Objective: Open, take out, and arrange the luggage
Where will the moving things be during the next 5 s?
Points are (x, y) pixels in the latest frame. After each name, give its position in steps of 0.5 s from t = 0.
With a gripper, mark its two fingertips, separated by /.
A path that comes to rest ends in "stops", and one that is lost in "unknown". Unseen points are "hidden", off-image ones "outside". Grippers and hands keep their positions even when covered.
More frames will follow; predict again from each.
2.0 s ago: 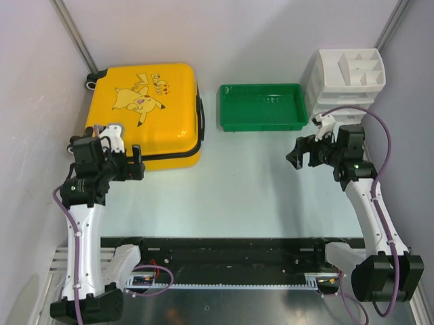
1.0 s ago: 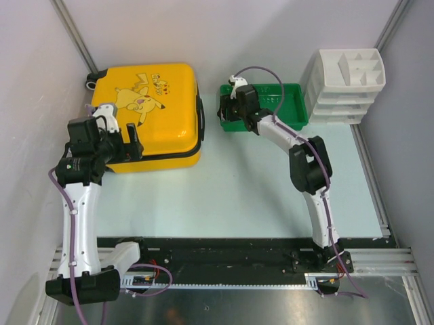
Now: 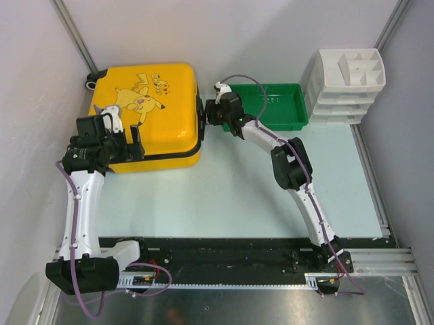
yellow Pikachu suitcase: (146, 116) (146, 118) (149, 127) (151, 137) (151, 137) (151, 137) (156, 140) (168, 151) (175, 162) (173, 163) (157, 153)
robot's left gripper: (117, 153)/(142, 150) (115, 154)/(140, 150) (112, 154)/(137, 150) (109, 151)/(135, 145) (91, 96)/(118, 91) (110, 94)/(129, 88) (124, 93)/(139, 90) (153, 102)/(167, 103) (99, 134)/(118, 125) (115, 175)/(126, 159) (108, 129)/(119, 118)
robot's right gripper: (201, 119)/(210, 118) (204, 120)/(204, 120) (206, 142)/(206, 142) (196, 201)/(199, 200) (216, 186)/(231, 179) (243, 156)/(257, 152) (260, 133)/(272, 129) (251, 131)/(261, 127) (239, 139)/(249, 135) (231, 146)/(241, 142) (213, 163)/(220, 157)

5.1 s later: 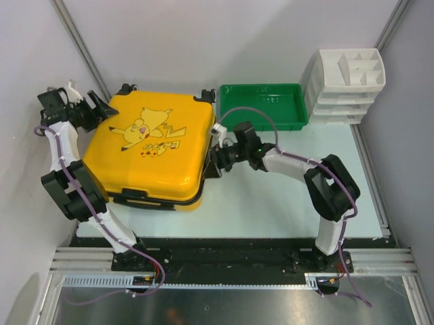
yellow Pikachu suitcase: (151, 149) (145, 151) (139, 153) (139, 154) (140, 154) (145, 157) (151, 160) stops
robot's left gripper: (105, 121)/(118, 112) (118, 100)/(140, 101) (186, 101)/(204, 107) (204, 109)/(220, 117) (202, 103)/(220, 110) (215, 114)/(226, 120) (223, 125)/(238, 132) (217, 117)/(232, 125) (209, 116)/(225, 121) stops
robot's right gripper: (201, 177)/(208, 170) (183, 194)/(189, 181) (229, 151)/(239, 138) (236, 167)/(245, 152) (235, 166)/(244, 149) (229, 171)/(237, 153) (224, 189)/(230, 175) (217, 176)/(221, 169) (211, 175)/(214, 169) stops

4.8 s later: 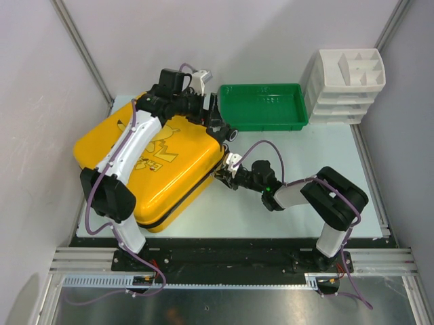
yellow Pikachu suitcase: (151, 160) (151, 160) (151, 160) (151, 160) (151, 160) (153, 161) (157, 164) (157, 164) (157, 164) (158, 156) (159, 154)
robot's left gripper: (209, 118)/(224, 123) (209, 120)/(224, 124) (207, 120)/(222, 124) (213, 114)/(228, 123) (227, 128)/(237, 136) (231, 134)/(238, 141) (238, 146)/(244, 155) (238, 147)/(243, 156) (222, 140)/(231, 159) (169, 71)/(188, 83) (182, 88)/(198, 99)
robot's right gripper: (214, 175)/(216, 172) (212, 175)/(213, 171) (222, 164)/(222, 164) (226, 158)/(226, 158) (226, 157)/(226, 157) (228, 160)/(228, 160) (234, 168)/(234, 168) (231, 161)/(231, 161) (226, 155)/(226, 155) stops

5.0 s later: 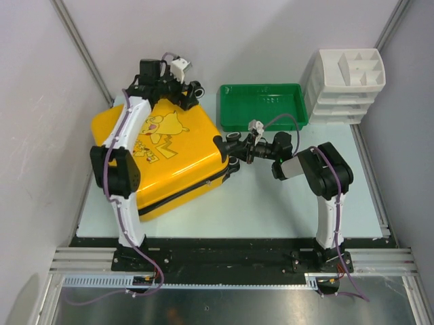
yellow Pikachu suitcase: (159, 154) (155, 159) (153, 160) (153, 160) (153, 160) (153, 160) (155, 160) (151, 169) (152, 170) (156, 167) (159, 164)
robot's left gripper: (184, 92)/(198, 103) (178, 127)/(192, 138) (174, 131)/(189, 142) (176, 129)/(190, 140) (142, 125)/(160, 129) (96, 129)/(116, 123) (111, 117)/(130, 116) (147, 110)/(164, 117) (160, 108)/(175, 117) (162, 105)/(176, 113) (162, 100)/(178, 110)
robot's right gripper: (227, 152)/(227, 152) (219, 171)/(219, 171) (219, 181)/(219, 181) (216, 155)/(216, 155) (213, 145)/(213, 145) (212, 147)/(212, 147) (215, 153)/(215, 153) (213, 180)/(213, 180) (228, 161)/(228, 161) (229, 151)/(229, 151) (231, 141)/(231, 141)

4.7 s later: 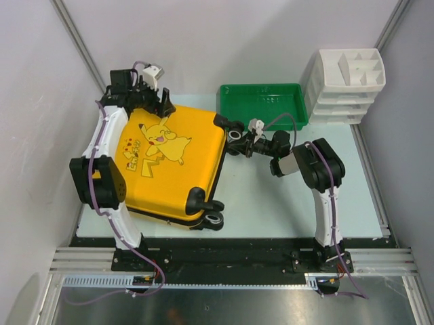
robot's left gripper: (161, 102)/(175, 111) (192, 104)/(204, 120) (230, 111)/(235, 131) (237, 117)/(238, 132) (239, 123)/(238, 134) (243, 132)/(241, 144) (244, 136)/(241, 148) (241, 138)/(237, 156) (191, 107)/(202, 125) (110, 153)/(129, 145) (108, 181)/(121, 162)
robot's right gripper: (229, 143)/(229, 143) (231, 141)/(231, 141) (232, 141)/(232, 141) (233, 142)/(233, 142) (234, 143)/(234, 143) (232, 137)/(232, 137) (218, 131)/(218, 131) (230, 140)/(231, 131) (236, 134)/(240, 127) (231, 155)/(238, 150) (229, 157)/(236, 152)

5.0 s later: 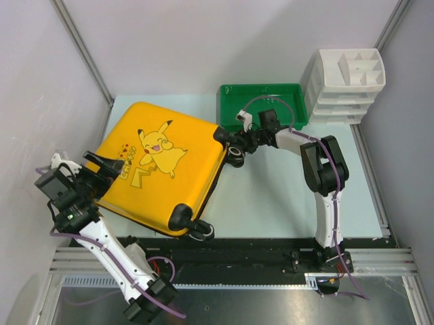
yellow Pikachu suitcase: (154, 169) (154, 169) (155, 167) (157, 159) (160, 152) (164, 139) (149, 142) stops
robot's left gripper: (108, 181)/(121, 162) (87, 202)/(100, 177) (98, 196)/(108, 172) (92, 159)/(104, 139) (111, 173)/(122, 153) (101, 129)/(119, 115) (100, 132)/(123, 123) (116, 134)/(136, 129) (153, 125)/(172, 129) (124, 135)/(144, 133) (122, 139)/(142, 136)
robot's right gripper: (229, 157)/(236, 152) (235, 148)/(243, 142) (234, 139)/(243, 132) (235, 129)/(244, 121) (229, 129)/(238, 121) (224, 137)/(231, 129) (211, 159)/(216, 149) (205, 168)/(208, 157) (210, 164)/(213, 151) (201, 180)/(202, 167) (204, 172)/(206, 166)

